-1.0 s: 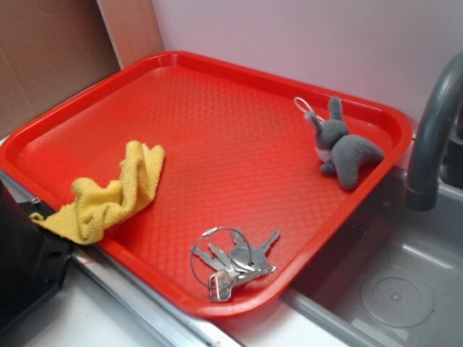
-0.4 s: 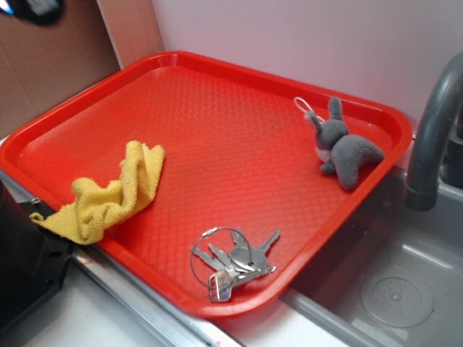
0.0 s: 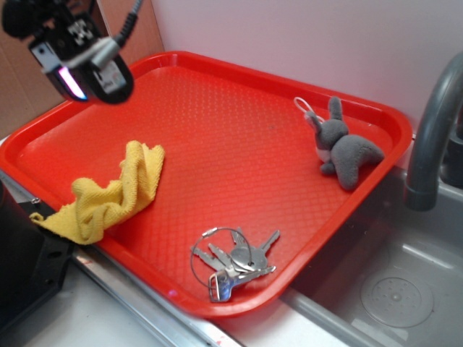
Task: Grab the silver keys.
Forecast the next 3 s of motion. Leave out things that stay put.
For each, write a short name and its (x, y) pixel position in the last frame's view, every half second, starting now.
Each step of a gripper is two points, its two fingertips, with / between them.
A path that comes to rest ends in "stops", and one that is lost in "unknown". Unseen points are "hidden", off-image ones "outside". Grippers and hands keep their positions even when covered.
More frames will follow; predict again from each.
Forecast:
silver keys on a ring: (234, 263) (234, 263) (234, 263) (235, 264) (204, 200) (165, 119) (125, 39)
robot's right gripper: (96, 87)/(121, 83) (180, 182)/(210, 201) (203, 241)/(233, 271) (220, 260)/(237, 279) (178, 173)/(188, 181) (75, 25)/(87, 26) outside

